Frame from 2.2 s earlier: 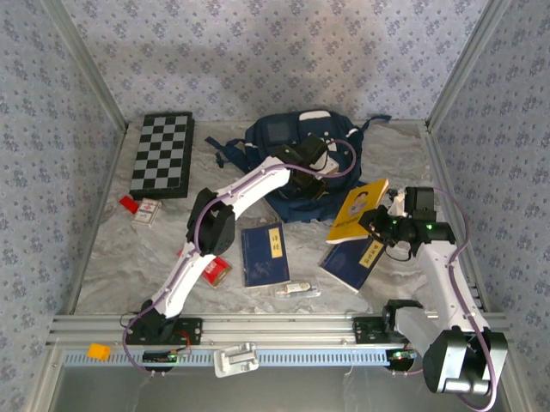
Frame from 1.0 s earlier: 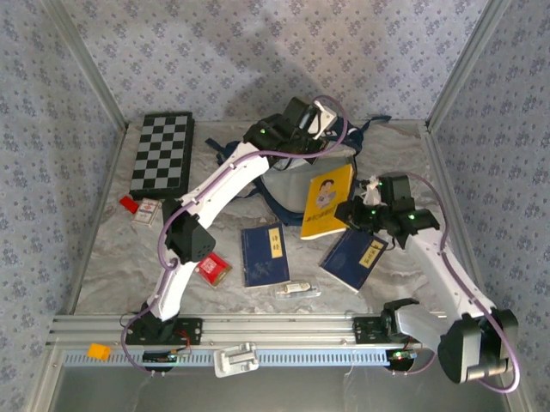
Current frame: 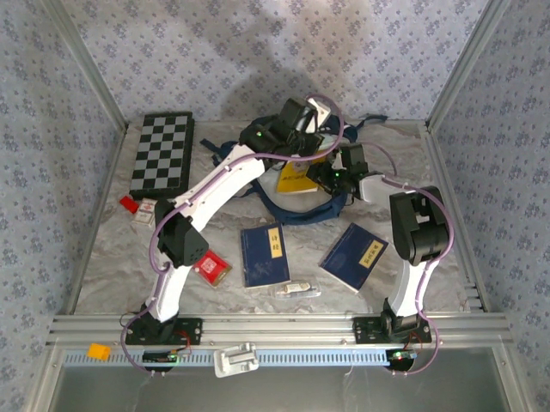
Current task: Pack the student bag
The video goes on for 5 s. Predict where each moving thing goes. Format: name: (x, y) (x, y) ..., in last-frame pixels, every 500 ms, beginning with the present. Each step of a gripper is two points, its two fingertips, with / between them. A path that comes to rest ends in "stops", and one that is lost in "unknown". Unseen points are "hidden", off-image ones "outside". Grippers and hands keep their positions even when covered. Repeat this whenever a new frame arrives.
navy backpack: (298, 168) (301, 175) (300, 175) (295, 173) (287, 170) (285, 169) stops
yellow book: (302, 167) (307, 179) (306, 173) (302, 168) (296, 165) (296, 162) (295, 160) hidden hidden hidden hidden
robot's left gripper: (312, 136)/(312, 136) (310, 139)/(310, 139) (310, 140)/(310, 140) (301, 141)/(301, 141) (295, 138)/(295, 138) (294, 139)/(294, 139) (278, 152)/(278, 152) (278, 181)/(292, 185) (310, 235)/(326, 237) (316, 249)/(331, 250) (319, 252)/(332, 252)
robot's right gripper: (307, 174)/(316, 181) (312, 188)/(322, 193) (308, 201)/(310, 202) (314, 183)/(316, 184) (303, 192)/(304, 192) (311, 177)/(312, 178) (302, 180)/(308, 182) (333, 219)/(349, 225) (356, 265)/(377, 279) (356, 264)/(371, 280) (356, 264)/(369, 279)

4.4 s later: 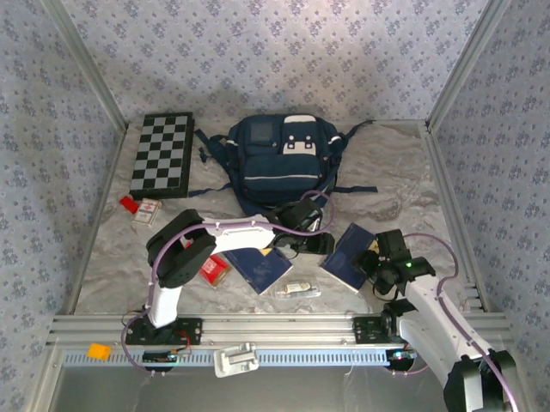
blue book with yellow label: (354, 257) (353, 255) (352, 254) (351, 252) (350, 251) (349, 247) (346, 240) (343, 232) (336, 222) (315, 207) (310, 201)
robot's left gripper: (316, 248)/(331, 248) (318, 252)/(332, 252) (320, 252)/(333, 252) (321, 253)/(334, 253) (321, 254)/(334, 255) (322, 254)/(335, 255) (322, 254)/(335, 255) (322, 252)/(335, 253) (298, 224)/(314, 223) (291, 215)/(301, 209) (299, 209)/(301, 207)
robot's right gripper: (355, 265)/(371, 280) (356, 265)/(370, 280) (352, 256)/(363, 269) (357, 255)/(369, 270) (355, 253)/(366, 265) (355, 244)/(363, 253) (354, 244)/(360, 251) (357, 247)/(357, 247) (347, 223)/(347, 223) (326, 209)/(327, 209) (325, 210)/(325, 210)

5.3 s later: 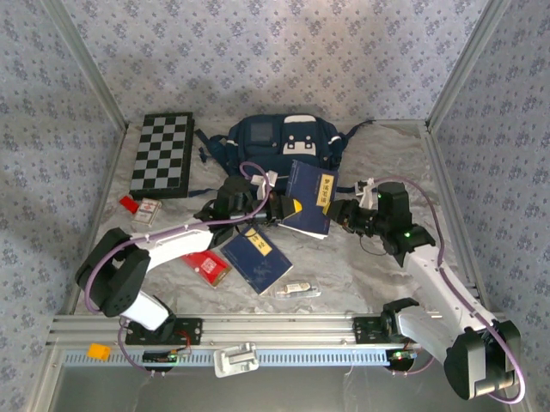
navy backpack: (283, 167) (283, 167) (283, 167) (283, 167) (283, 167) (283, 167) (283, 167) (278, 173) (275, 175) stops
blue book with yellow label: (309, 198) (315, 186) (314, 188) (314, 191) (322, 201) (331, 212) (339, 223) (314, 205) (294, 187) (290, 179) (291, 180)
robot's left gripper: (300, 208)/(301, 207) (306, 196)/(307, 195) (306, 197)/(307, 196) (303, 201)/(304, 200) (279, 198)/(292, 204) (284, 194)/(297, 205) (291, 197)/(291, 197) (286, 159)/(286, 159) (290, 147)/(290, 147) stops
robot's right gripper: (324, 210)/(327, 213) (320, 202)/(333, 218) (320, 190)/(326, 205) (324, 204)/(325, 204) (347, 217)/(347, 218) (350, 231)/(351, 232) (348, 232)/(349, 233) (327, 226)/(328, 226) (303, 189)/(304, 190) (299, 182)/(311, 189) (299, 205)/(304, 206)

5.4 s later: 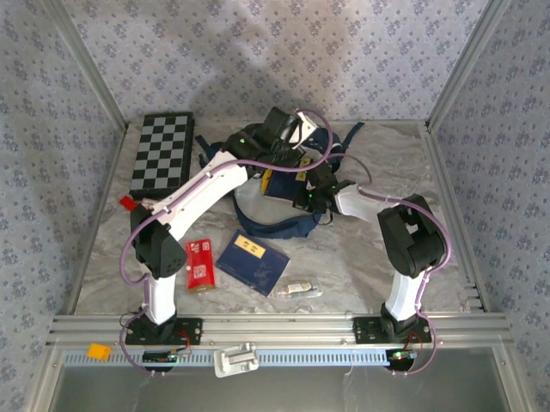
navy backpack: (277, 176) (275, 174) (282, 173) (288, 172) stops
robot's left gripper: (292, 146)/(292, 147) (288, 145)/(289, 146) (289, 168)/(290, 168) (293, 170)/(302, 174) (239, 218)/(258, 217) (219, 276)/(236, 265) (227, 270)/(243, 258) (227, 268)/(243, 256) (222, 245)/(236, 235) (222, 267)/(236, 256) (226, 267)/(240, 256)
robot's right gripper: (298, 202)/(299, 202) (297, 195)/(303, 196) (307, 200)/(318, 201) (312, 220)/(324, 223) (301, 243)/(315, 246) (279, 252)/(295, 252) (275, 255)/(292, 254) (268, 258)/(285, 257) (267, 257)/(284, 258) (262, 254)/(278, 255) (260, 254)/(277, 255)

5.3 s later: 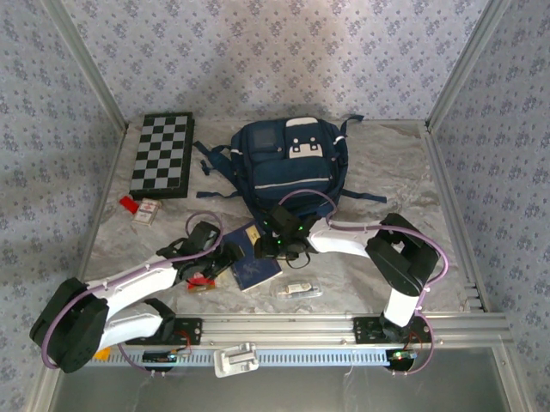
blue book with yellow label: (249, 255) (244, 254) (244, 253) (244, 253) (244, 253) (241, 251) (241, 227) (243, 201) (245, 196) (246, 195) (251, 192)
robot's left gripper: (226, 267)/(240, 256) (226, 267)/(240, 257) (226, 267)/(240, 257) (226, 267)/(240, 257) (226, 267)/(240, 257) (219, 260)/(234, 249) (209, 238)/(222, 223) (224, 214)/(230, 199) (233, 206)/(235, 197) (235, 201)/(235, 199) (246, 195)/(247, 194)
robot's right gripper: (259, 254)/(275, 255) (251, 254)/(265, 255) (251, 252)/(261, 254) (254, 255)/(262, 256) (255, 253)/(260, 254) (256, 251)/(256, 251) (246, 220)/(246, 220) (258, 198)/(259, 198) (257, 193)/(257, 193) (267, 200)/(270, 201) (264, 202)/(277, 216)

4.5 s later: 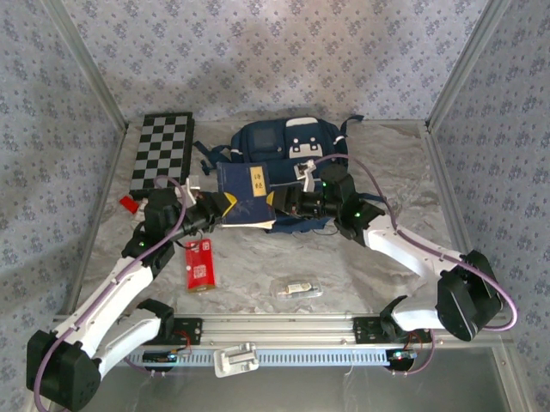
navy backpack: (288, 172) (288, 172) (288, 172) (288, 172) (288, 172) (288, 172) (288, 172) (286, 175) (283, 180) (281, 185) (281, 185)
blue book with yellow label: (246, 195) (251, 192) (256, 189) (273, 192) (309, 202) (340, 215) (348, 221) (337, 214) (319, 202) (303, 191) (291, 182)
robot's left gripper: (235, 201)/(235, 199) (247, 195)/(247, 194) (243, 196)/(243, 195) (241, 204)/(245, 200) (245, 200)/(262, 202) (276, 191)/(292, 205) (291, 186)/(304, 201) (298, 192)/(298, 193) (293, 156)/(293, 157) (291, 155)/(291, 155) (289, 154)/(289, 155)
robot's right gripper: (267, 200)/(271, 201) (264, 202)/(276, 216) (266, 200)/(270, 207) (273, 209)/(274, 209) (322, 214)/(323, 214) (349, 234)/(351, 235) (353, 234)/(354, 235) (353, 234)/(354, 235) (341, 220)/(343, 221) (307, 197)/(309, 198) (300, 187)/(314, 196)

